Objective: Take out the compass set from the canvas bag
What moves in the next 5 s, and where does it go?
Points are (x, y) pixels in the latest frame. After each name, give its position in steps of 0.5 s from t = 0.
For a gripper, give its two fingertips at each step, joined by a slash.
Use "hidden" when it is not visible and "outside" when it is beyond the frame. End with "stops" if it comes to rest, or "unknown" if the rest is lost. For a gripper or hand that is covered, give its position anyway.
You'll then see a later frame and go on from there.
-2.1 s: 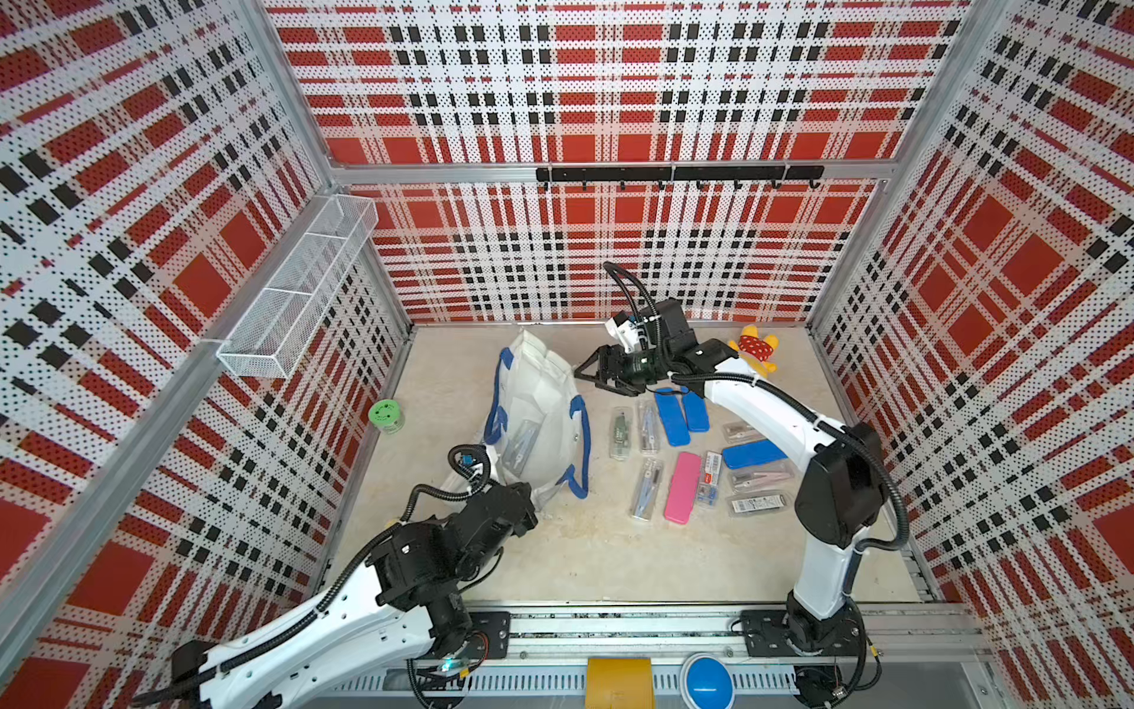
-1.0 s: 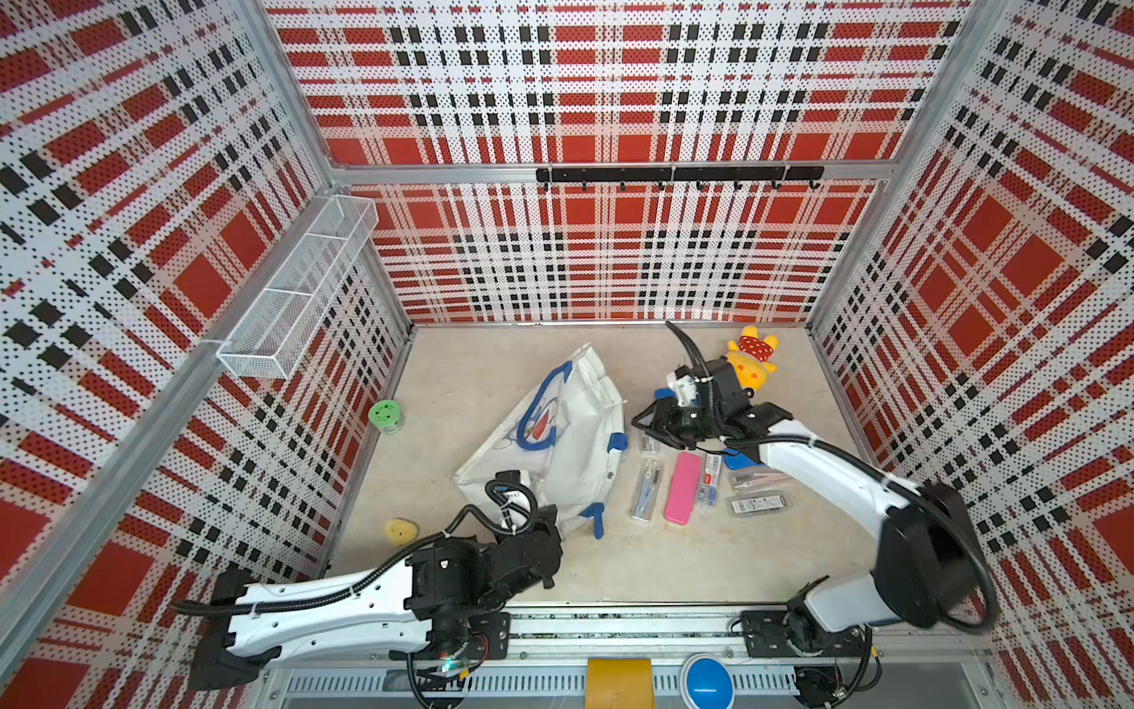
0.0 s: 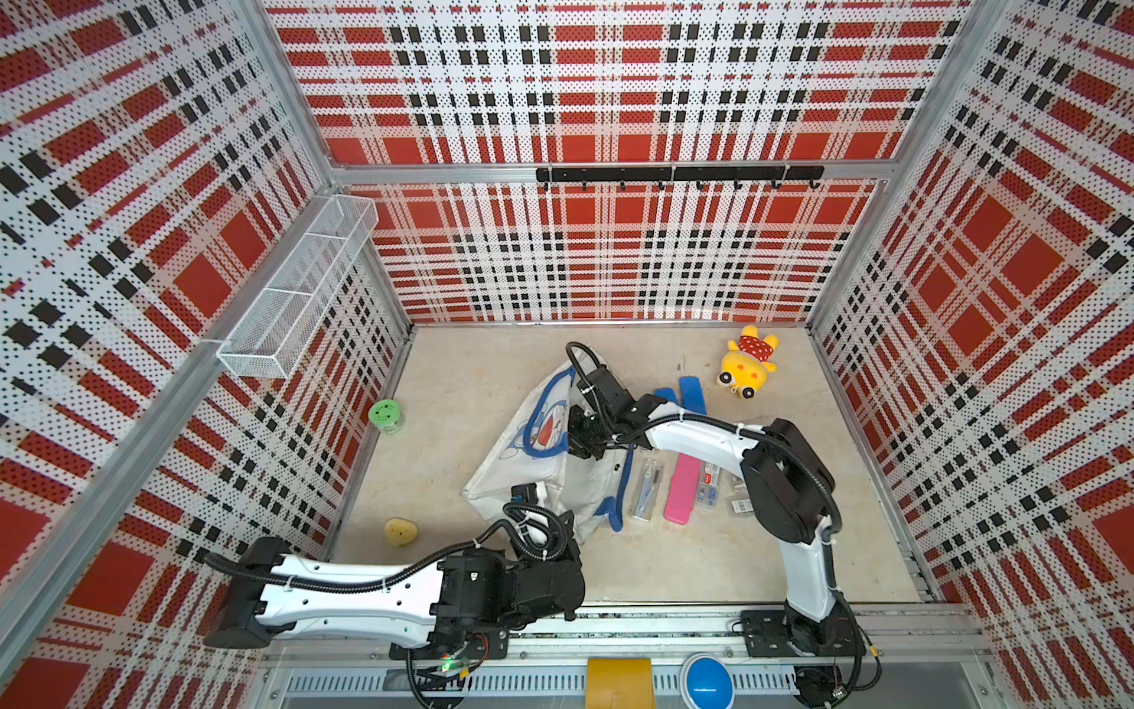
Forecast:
white canvas bag with blue handles: (549, 452) (547, 454) (544, 456) (546, 457) (563, 446) (568, 434) (564, 425) (528, 427) (518, 423) (532, 416) (536, 415)
clear compass case with gray contents: hidden hidden hidden hidden (554, 459) (561, 421) (583, 386) (638, 404) (625, 487) (614, 507) (611, 507)
translucent blue compass case: hidden hidden hidden hidden hidden hidden (538, 459) (507, 459) (490, 458) (495, 453) hidden
robot's left gripper: (570, 514)/(572, 514) (571, 517)/(573, 517) (575, 526)/(577, 526) (556, 520)/(558, 520) (554, 505)/(556, 504) (554, 490)/(556, 490) (548, 477)/(549, 476) (489, 478)/(491, 477) (489, 483)/(491, 482) (517, 477)/(519, 476) (523, 478)/(525, 477)
robot's right gripper: (551, 440)/(560, 448) (537, 443)/(555, 458) (521, 435)/(532, 448) (526, 434)/(536, 447) (548, 419)/(557, 432) (557, 398)/(567, 411) (576, 359)/(585, 372) (639, 380)/(649, 391) (606, 489)/(622, 496) (606, 494)/(626, 505) (599, 418)/(623, 428)

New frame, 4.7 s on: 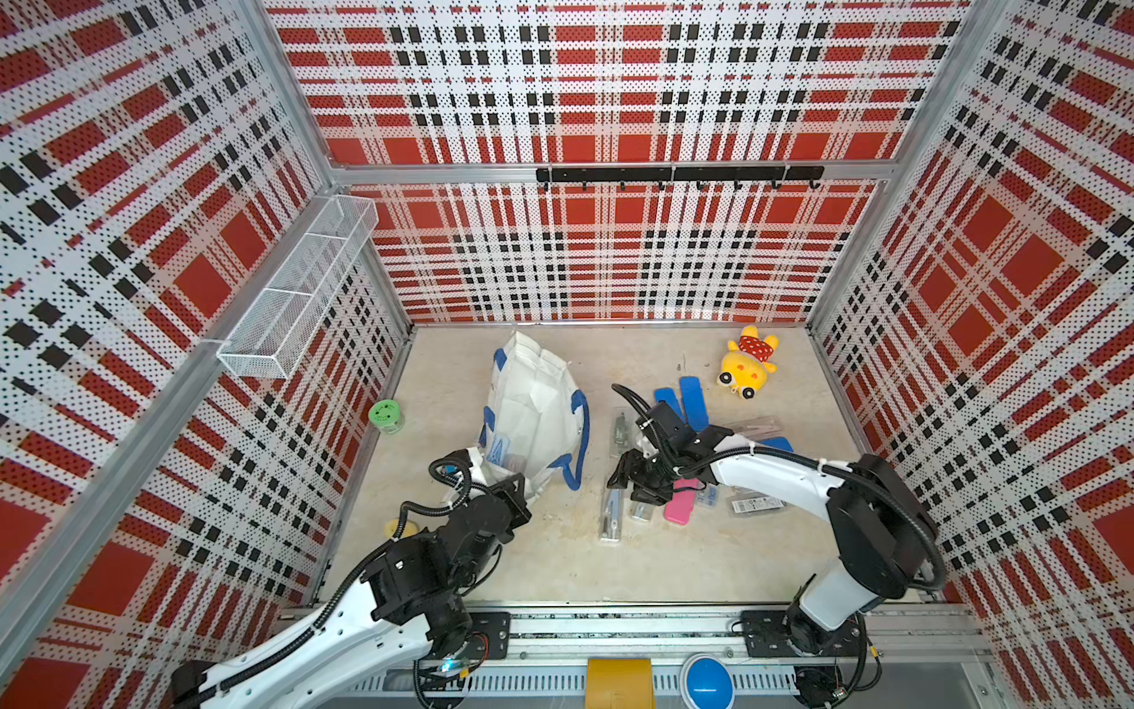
white canvas bag with blue handles: (535, 415) (536, 415) (536, 416) (548, 411) (565, 408) (569, 427) (569, 429) (561, 432) (554, 434) stops
robot's left gripper: (520, 477)/(522, 476) (525, 478)/(527, 477) (528, 482)/(530, 481) (531, 472)/(533, 471) (560, 462)/(562, 462) (569, 498)/(571, 498) (572, 499)/(574, 499) (573, 502)/(575, 502) (567, 499)/(569, 499) (571, 503)/(574, 503) (536, 499)/(571, 497)
robot's right gripper: (609, 485)/(630, 497) (577, 379)/(602, 385) (573, 391)/(588, 393) (596, 406)/(596, 406) (628, 402)/(629, 402) (634, 400)/(643, 409) (619, 413)/(621, 414) (561, 433)/(568, 439) (541, 429)/(553, 446) (527, 433)/(540, 452) (530, 440)/(541, 453)

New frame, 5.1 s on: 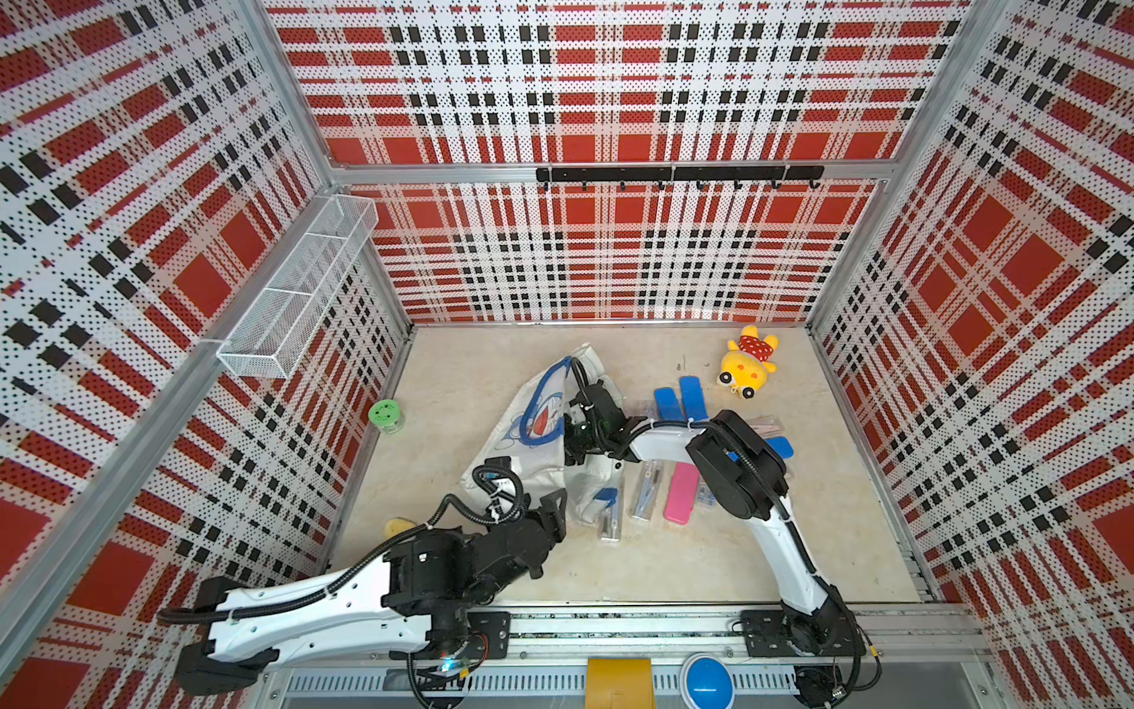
white canvas bag with blue handles: (549, 440) (549, 448) (549, 452) (549, 452) (585, 421) (620, 417) (624, 427) (623, 427) (611, 421) (598, 409) (592, 413)
robot's left gripper: (530, 496)/(564, 492) (515, 435)/(549, 425) (561, 441)/(594, 436) (560, 451)/(562, 451) (563, 420)/(566, 421) (570, 397)/(572, 398) (571, 410)/(573, 410) (585, 420)/(587, 421) (598, 428)/(600, 429) (561, 419)/(563, 420) (549, 426)/(551, 426)
robot's right gripper: (531, 441)/(542, 454) (533, 441)/(545, 454) (532, 440)/(546, 454) (533, 439)/(546, 453) (550, 433)/(556, 443) (540, 441)/(545, 450) (576, 417)/(583, 435) (570, 401)/(576, 422) (557, 387)/(563, 409) (548, 379)/(552, 393) (545, 389)/(549, 403)

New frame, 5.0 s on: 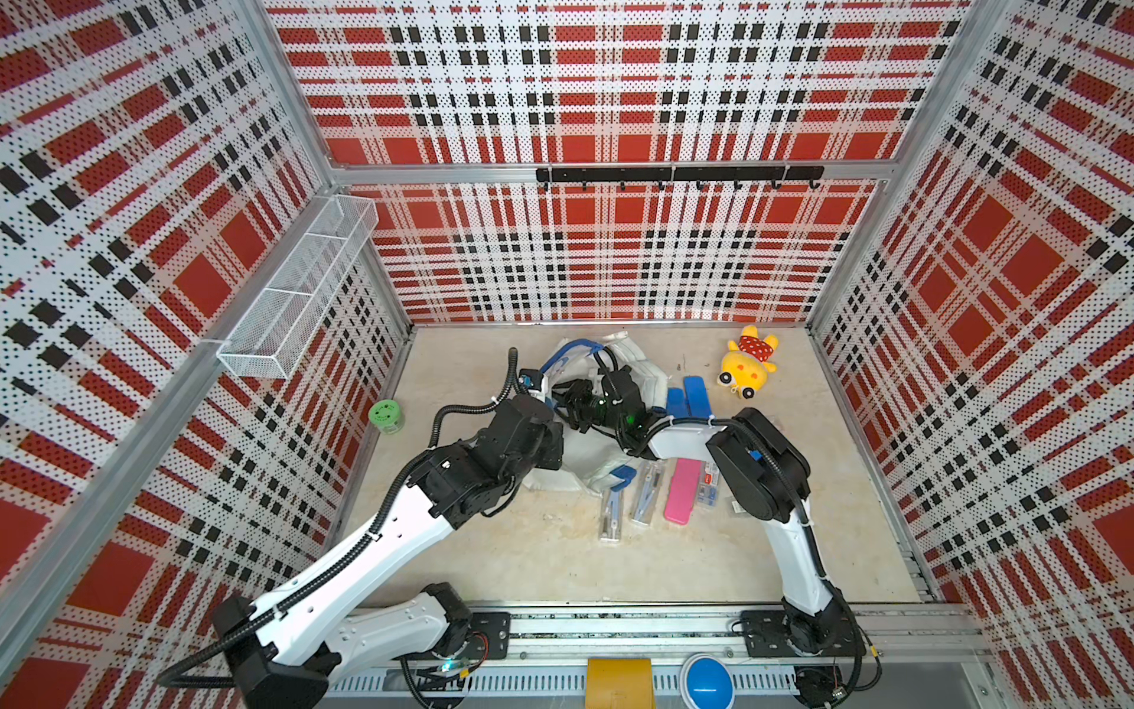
white canvas bag with blue handles: (594, 413) (575, 407) (556, 400) (534, 393) (502, 390) (507, 391) (522, 394) (559, 401) (579, 412) (595, 422) (579, 427)
translucent blue compass case: hidden (565, 408) (589, 398) (624, 390) (619, 415) (609, 426) (598, 432) (594, 432) hidden hidden hidden
robot's left gripper: (549, 426)/(551, 426) (534, 423)/(536, 423) (516, 423)/(518, 423) (482, 424)/(484, 424) (467, 429)/(468, 428) (476, 431)/(478, 430) (508, 425)/(510, 424) (531, 417)/(533, 417) (555, 427)/(557, 428) (574, 439)/(576, 440) (566, 431)/(568, 432)
robot's right gripper: (545, 389)/(550, 403) (555, 386)/(562, 399) (589, 373)/(598, 385) (642, 357)/(651, 371) (621, 387)/(633, 398) (599, 404)/(612, 415) (601, 407)/(617, 421) (621, 397)/(633, 408) (590, 413)/(597, 419) (568, 433)/(577, 447) (565, 427)/(572, 443)

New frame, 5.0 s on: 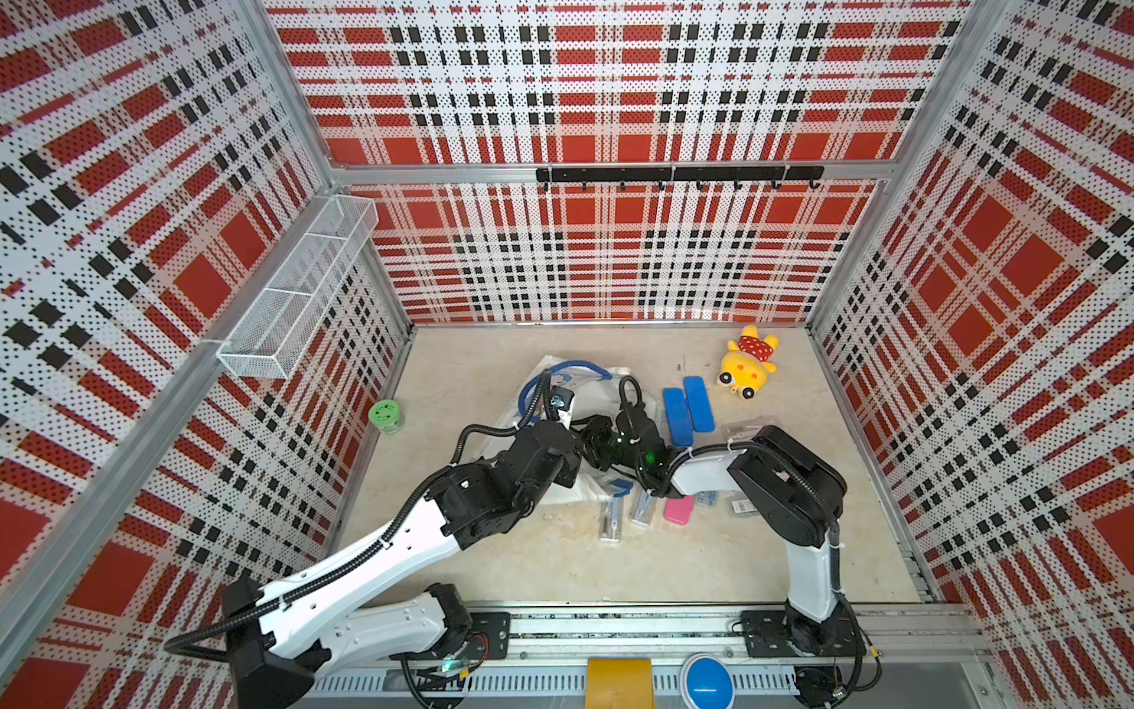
white canvas bag with blue handles: (578, 427) (594, 420) (600, 422) (604, 428) (600, 428) (584, 420) (591, 417) (594, 407) (589, 400) (560, 385) (515, 383)
clear compass case with pink contents: hidden hidden hidden hidden hidden hidden (558, 425) (569, 430) (571, 417) (613, 390) (588, 493)
robot's left gripper: (565, 431)/(567, 431) (556, 415)/(558, 415) (572, 419)/(574, 419) (568, 425)/(570, 425) (594, 432)/(596, 432) (588, 433)/(590, 433) (539, 422)/(542, 422) (527, 418)/(529, 417) (532, 413)/(534, 413) (507, 409)/(508, 408) (491, 408)/(492, 407)
robot's right gripper: (565, 426)/(571, 442) (534, 438)/(539, 447) (553, 414)/(561, 430) (569, 417)/(580, 437) (561, 416)/(571, 437) (549, 397)/(554, 411) (561, 399)/(565, 414) (577, 397)/(585, 408) (579, 383)/(587, 394) (622, 354)/(631, 364) (581, 454)/(597, 460)

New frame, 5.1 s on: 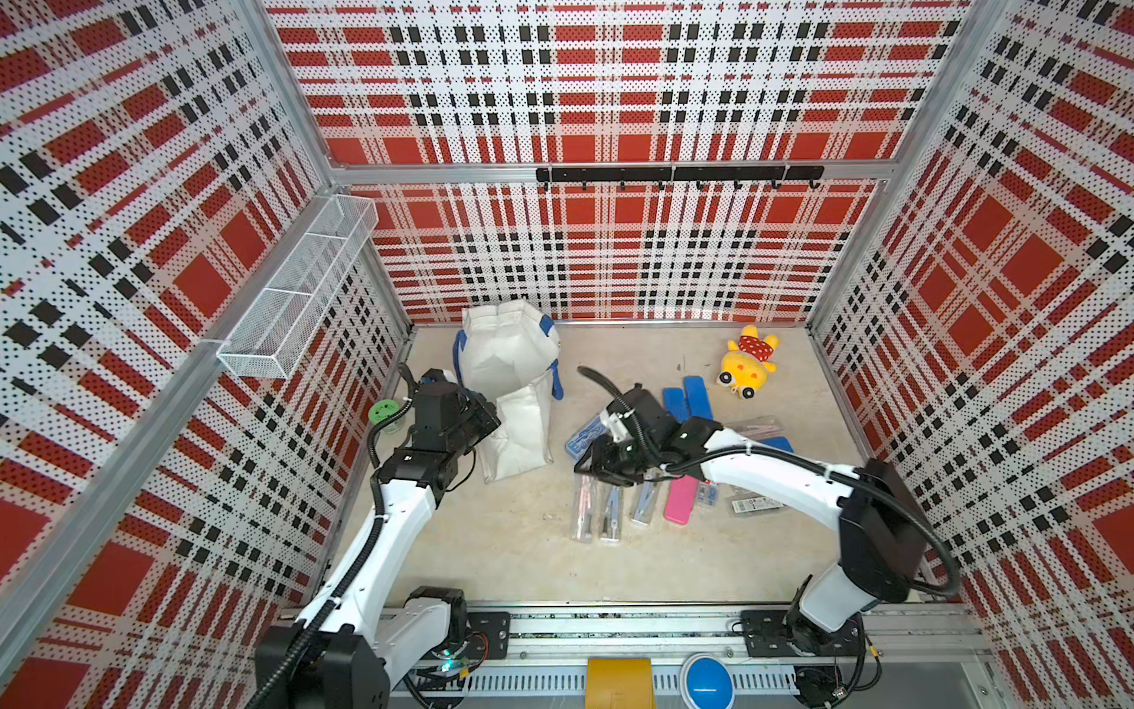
white canvas bag with blue handles: (508, 383) (512, 383) (528, 387) (552, 397) (565, 404) (567, 406) (555, 398) (551, 377) (555, 364) stops
clear compass case with pink contents: (585, 507) (586, 532) stops
robot's left gripper: (491, 408)/(492, 407) (494, 410)/(496, 409) (508, 407)/(510, 406) (531, 405)/(533, 405) (531, 414)/(533, 414) (529, 417)/(531, 417) (528, 404)/(530, 404) (493, 361)/(495, 361) (511, 351)/(513, 351) (536, 357)/(540, 356) (498, 365)/(540, 349)
robot's right gripper: (576, 469)/(593, 475) (576, 499)/(597, 506) (586, 454)/(611, 464) (602, 372)/(623, 386) (623, 380)/(641, 392) (626, 402)/(640, 412) (609, 408)/(609, 408) (592, 417)/(593, 417) (604, 383)/(605, 383) (589, 355)/(591, 357) (619, 326)/(643, 347)

